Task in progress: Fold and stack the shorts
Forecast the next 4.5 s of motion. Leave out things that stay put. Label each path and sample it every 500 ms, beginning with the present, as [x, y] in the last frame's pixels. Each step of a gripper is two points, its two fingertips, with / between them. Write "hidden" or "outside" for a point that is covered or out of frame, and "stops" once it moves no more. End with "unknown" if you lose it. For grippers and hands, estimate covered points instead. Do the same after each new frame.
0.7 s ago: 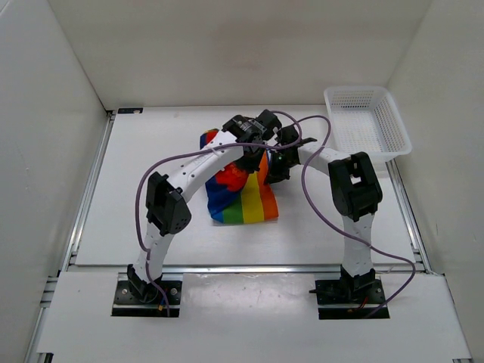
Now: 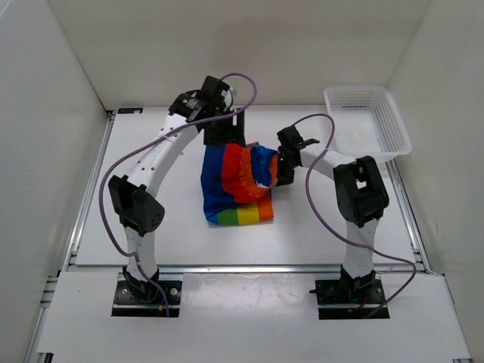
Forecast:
rainbow striped shorts: [238, 184] [242, 183] [242, 183] [245, 180] [264, 179] [269, 181] [251, 178] [237, 179] stops
robot's left gripper: [225, 147]/[245, 146] [213, 165]/[221, 164] [213, 179]/[221, 178] [208, 179]/[216, 177] [209, 179]/[217, 177] [210, 179]/[218, 178] [211, 180]/[218, 178] [213, 180]/[213, 180] [212, 187]/[212, 187] [172, 147]/[188, 143]
robot's right gripper: [264, 181]/[277, 184] [301, 165]/[311, 167] [250, 171]/[263, 172] [265, 157]/[265, 157] [289, 178]/[300, 180] [297, 180]/[313, 189] [279, 177]/[279, 177] [270, 163]/[276, 165] [263, 178]/[265, 179] [300, 151]/[327, 158]

